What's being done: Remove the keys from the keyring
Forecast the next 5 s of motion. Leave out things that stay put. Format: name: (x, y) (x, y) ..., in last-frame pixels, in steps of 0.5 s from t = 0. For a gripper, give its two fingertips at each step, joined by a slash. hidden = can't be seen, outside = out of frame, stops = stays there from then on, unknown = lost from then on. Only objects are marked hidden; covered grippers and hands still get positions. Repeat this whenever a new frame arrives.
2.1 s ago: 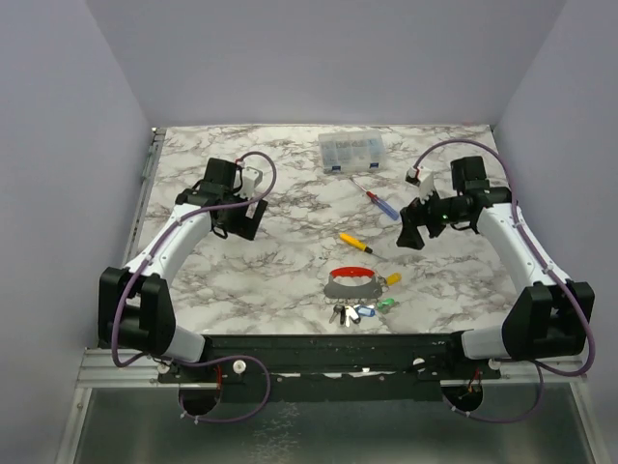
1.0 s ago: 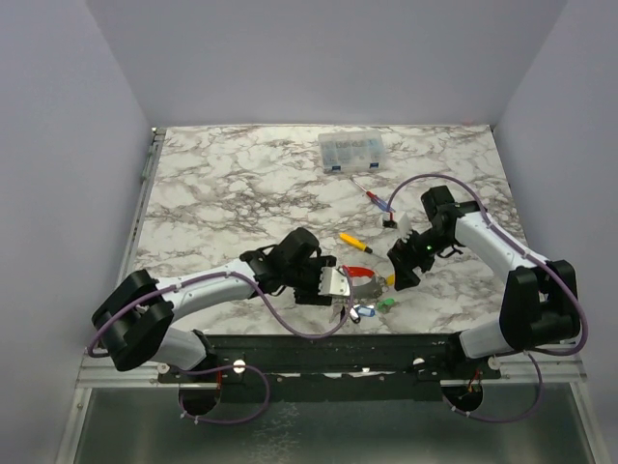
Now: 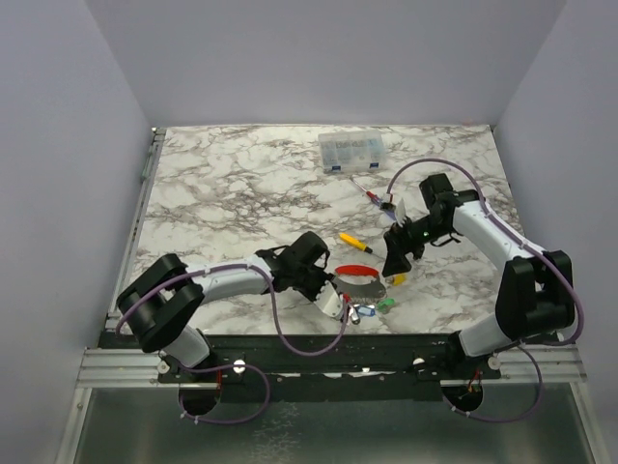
red-handled metal keyring with keys: (356, 291) (356, 289) (356, 288) (355, 285) (355, 263) (356, 228) (361, 231) (358, 240) (358, 241) (356, 234) (355, 241)
robot's left gripper: (326, 284)/(326, 284) (324, 280)/(324, 280) (327, 277)/(327, 277) (326, 275)/(326, 275) (319, 228)/(315, 260) (285, 220)/(306, 253) (309, 234)/(324, 259) (327, 237)/(338, 260) (335, 242)/(339, 250) (332, 245)/(332, 246) (325, 249)/(325, 249)
robot's right gripper: (383, 273)/(392, 258) (366, 267)/(372, 253) (358, 274)/(360, 260) (355, 274)/(355, 273) (355, 248)/(355, 247) (359, 217)/(359, 216) (365, 219)/(365, 218) (360, 227)/(360, 226) (360, 230)/(360, 229) (359, 223)/(359, 222) (357, 227)/(357, 226)

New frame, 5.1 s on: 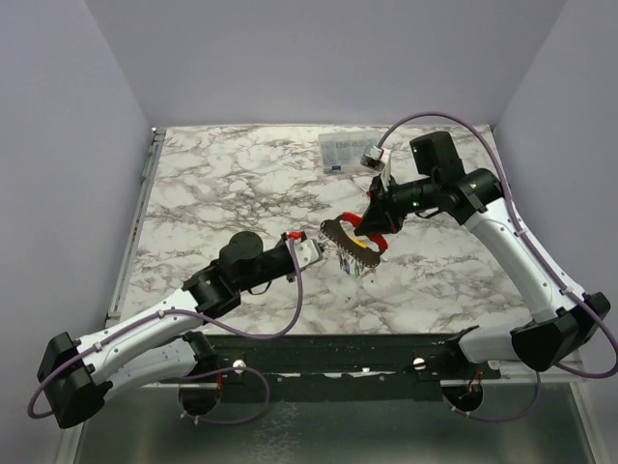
red-handled metal keyring with keys: (354, 243) (351, 244) (350, 239) (351, 238) (353, 239) (354, 239) (353, 236) (353, 234) (355, 232) (354, 233) (339, 246)
robot's left gripper: (324, 248)/(324, 249) (321, 252)/(321, 253) (322, 250)/(322, 251) (324, 245)/(324, 245) (329, 243)/(329, 243) (327, 239)/(327, 240) (319, 228)/(320, 228) (320, 223)/(320, 223) (320, 224)/(320, 224) (314, 210)/(315, 211) (306, 181)/(306, 182)
robot's right gripper: (356, 230)/(357, 229) (352, 226)/(352, 226) (353, 226)/(353, 225) (354, 225)/(354, 224) (356, 226)/(356, 225) (359, 224)/(359, 223) (363, 231)/(363, 230) (361, 219)/(361, 218) (363, 218)/(364, 217) (365, 220)/(367, 217) (362, 233)/(374, 213)

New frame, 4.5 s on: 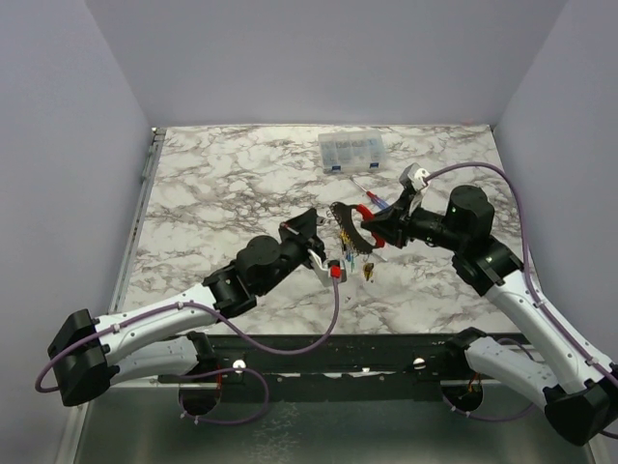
red-handled metal keyring with keys: (354, 233) (339, 246) (324, 258) (333, 246) (324, 258) (328, 260) (330, 254) (334, 249) stops
robot's left gripper: (315, 211)/(315, 212) (305, 181)/(305, 181) (324, 208)/(324, 208) (329, 214)/(329, 214) (332, 217)/(332, 217) (334, 218)/(333, 218) stops
robot's right gripper: (365, 219)/(367, 217) (362, 233)/(374, 213) (362, 232)/(369, 209) (349, 233)/(351, 218) (345, 235)/(345, 224) (342, 236)/(341, 225) (342, 241)/(340, 231) (341, 243)/(340, 234) (345, 237)/(345, 237) (349, 251)/(349, 233) (348, 233)/(349, 223)

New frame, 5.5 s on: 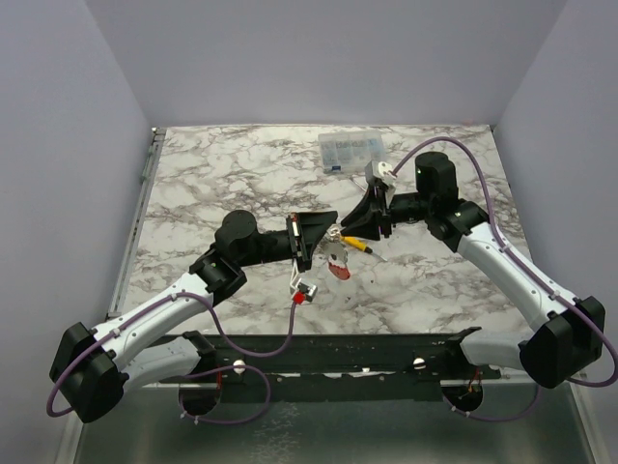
red-handled metal keyring with keys: (335, 253) (333, 252) (331, 250) (328, 248) (329, 246) (330, 247) (328, 243) (326, 241) (326, 236) (331, 231) (329, 229)
robot's left gripper: (338, 216)/(338, 217) (338, 217)/(338, 218) (339, 218)/(339, 218) (341, 212)/(341, 213) (341, 209)/(341, 209) (341, 207)/(340, 208) (339, 205)/(338, 205) (337, 203)/(337, 203) (331, 199)/(331, 199) (326, 196)/(326, 197) (332, 204)/(332, 204)
robot's right gripper: (341, 232)/(341, 224) (342, 238)/(340, 229) (341, 239)/(339, 229) (339, 240)/(337, 231) (338, 240)/(336, 229) (341, 243)/(338, 229) (339, 245)/(337, 234) (333, 237)/(331, 232) (332, 228)/(332, 227) (339, 213)/(339, 213) (341, 213)/(342, 213)

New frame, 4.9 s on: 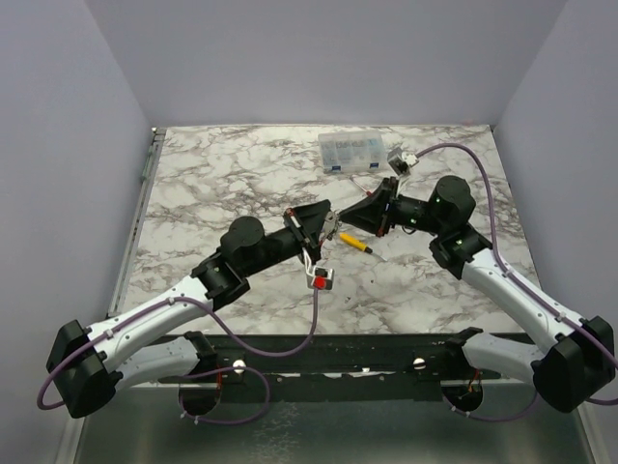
red-handled metal keyring with keys: (328, 229) (333, 231) (337, 233) (334, 236) (344, 241) hidden (344, 243) (334, 242) (338, 251) (347, 249) (342, 239)
robot's left gripper: (331, 205)/(331, 206) (334, 194)/(334, 194) (333, 196)/(333, 197) (334, 199)/(334, 200) (338, 199)/(338, 200) (331, 208)/(331, 209) (335, 223)/(335, 223) (332, 230)/(332, 231) (338, 228)/(338, 229) (341, 224)/(341, 224) (341, 223)/(341, 224)
robot's right gripper: (340, 212)/(340, 212) (346, 234)/(354, 213) (350, 226)/(357, 208) (347, 218)/(351, 203) (349, 213)/(353, 196) (365, 194)/(371, 180) (373, 191)/(378, 180) (375, 220)/(377, 213) (366, 227)/(368, 218) (355, 233)/(356, 222) (352, 230)/(354, 216)

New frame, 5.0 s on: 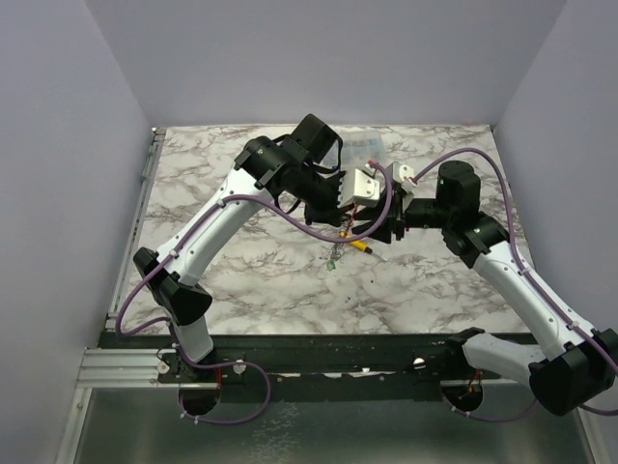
red-handled metal keyring with keys: (342, 238) (346, 249) (347, 266) stops
robot's left gripper: (342, 223)/(341, 224) (342, 224)/(342, 225) (338, 244)/(338, 244) (339, 234)/(339, 234) (336, 237)/(336, 237) (337, 239)/(337, 240) (338, 232)/(339, 233) (344, 233)/(344, 234) (332, 240)/(332, 241) (323, 237)/(323, 238) (324, 234)/(324, 235)
robot's right gripper: (352, 230)/(353, 217) (348, 231)/(348, 225) (348, 249)/(348, 249) (352, 241)/(352, 240) (356, 237)/(357, 237) (358, 236)/(358, 236) (357, 236)/(357, 236) (353, 234)/(353, 234) (351, 234)/(351, 234) (356, 231)/(357, 231) (354, 238)/(356, 236)

